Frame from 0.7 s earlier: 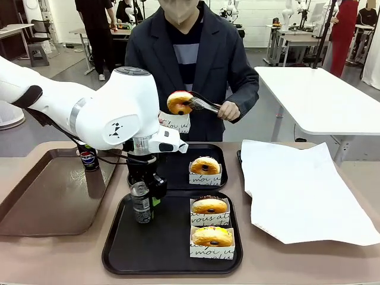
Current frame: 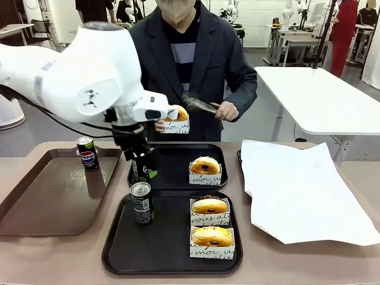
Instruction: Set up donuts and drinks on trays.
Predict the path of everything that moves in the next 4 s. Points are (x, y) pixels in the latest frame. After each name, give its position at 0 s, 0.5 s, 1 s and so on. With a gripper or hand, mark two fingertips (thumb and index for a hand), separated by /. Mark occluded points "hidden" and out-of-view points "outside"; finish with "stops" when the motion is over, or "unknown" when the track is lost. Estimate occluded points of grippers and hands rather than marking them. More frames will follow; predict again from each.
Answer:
red-glazed donut: (176, 116) (187, 130) (199, 143) (203, 149) stops
white paper donut box: (175, 123) (187, 136) (199, 149) (204, 154) stops
hand on the left: (163, 121)/(164, 127) (167, 124)/(166, 129) (171, 126)/(168, 131) outside outside outside outside outside outside
hand on the right: (213, 104)/(216, 116) (224, 105)/(222, 116) (235, 105)/(228, 115) (234, 106)/(224, 115) (226, 107)/(215, 115) (222, 108)/(210, 115) (226, 110)/(213, 117) (229, 113)/(217, 119) (230, 113)/(217, 119)
robot's left gripper: (153, 176)/(132, 160) (116, 160)/(91, 149) (95, 153)/(68, 148) (99, 152)/(73, 146) (75, 127)/(52, 136) outside outside outside outside

